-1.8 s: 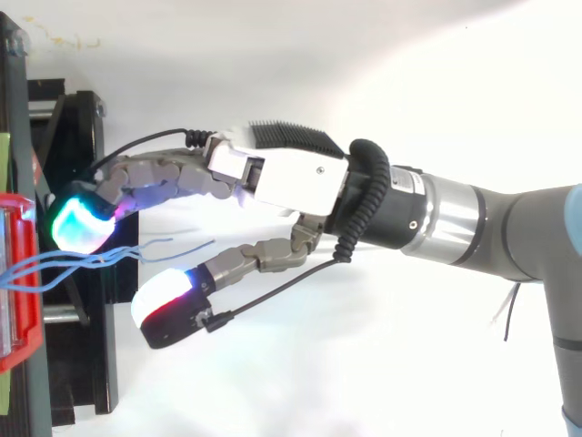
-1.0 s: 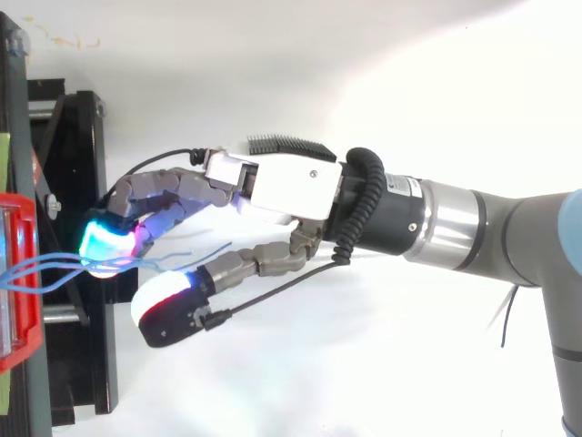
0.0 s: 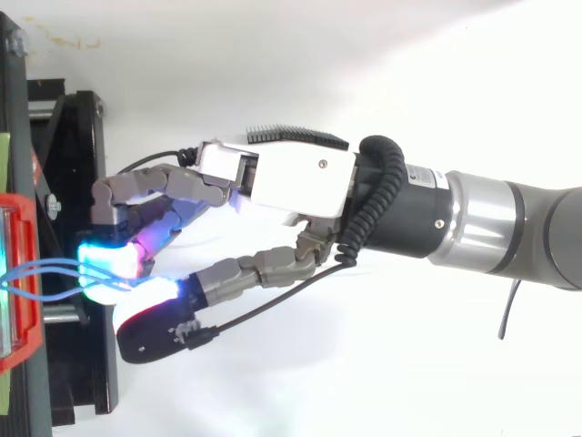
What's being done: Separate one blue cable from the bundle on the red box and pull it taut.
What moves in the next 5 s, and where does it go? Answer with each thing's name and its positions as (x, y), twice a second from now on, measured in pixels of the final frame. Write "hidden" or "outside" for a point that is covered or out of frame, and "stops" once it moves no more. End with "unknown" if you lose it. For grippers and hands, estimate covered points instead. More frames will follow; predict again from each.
blue cable bundle: (80, 279) (90, 286) (99, 293) (109, 300) (109, 301) (109, 301) (109, 297) (109, 299) stops
robot's hand: (168, 272) (190, 281) (211, 280) (226, 284) (231, 287) (232, 286) (236, 288) (236, 282) (239, 286) (237, 283) (237, 282)

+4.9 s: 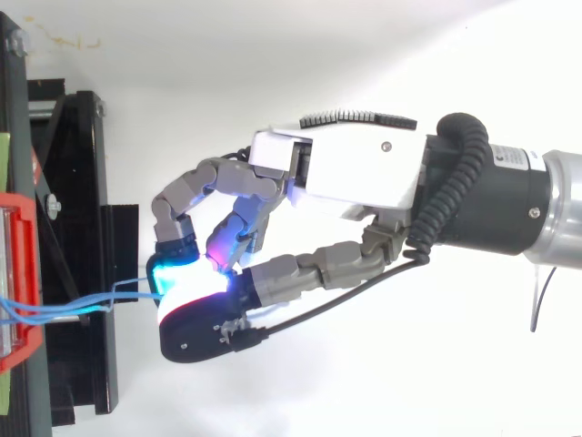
blue cable bundle: (109, 302) (109, 302) (110, 302) (111, 302) (111, 303) (111, 303) (112, 304) (114, 305) (114, 305) (115, 298) (121, 275)
robot's hand: (238, 281) (237, 283) (237, 278) (237, 277) (234, 286) (238, 292) (244, 289) (246, 289) (247, 292) (248, 292) (286, 250)

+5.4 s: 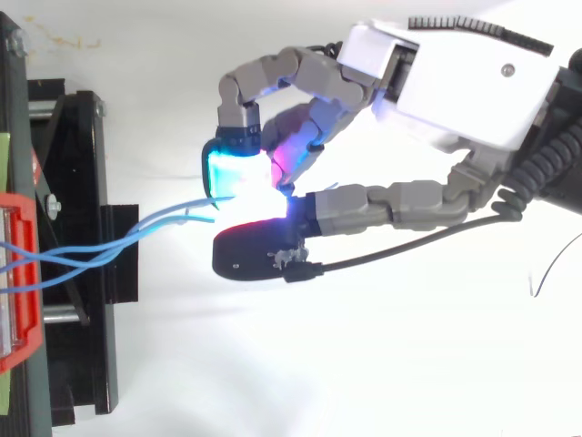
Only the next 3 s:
blue cable bundle: (132, 237) (134, 276) (136, 316) (139, 325) (142, 325) stops
robot's hand: (300, 195) (301, 194) (311, 326) (315, 344) (316, 346) (316, 345) (330, 350)

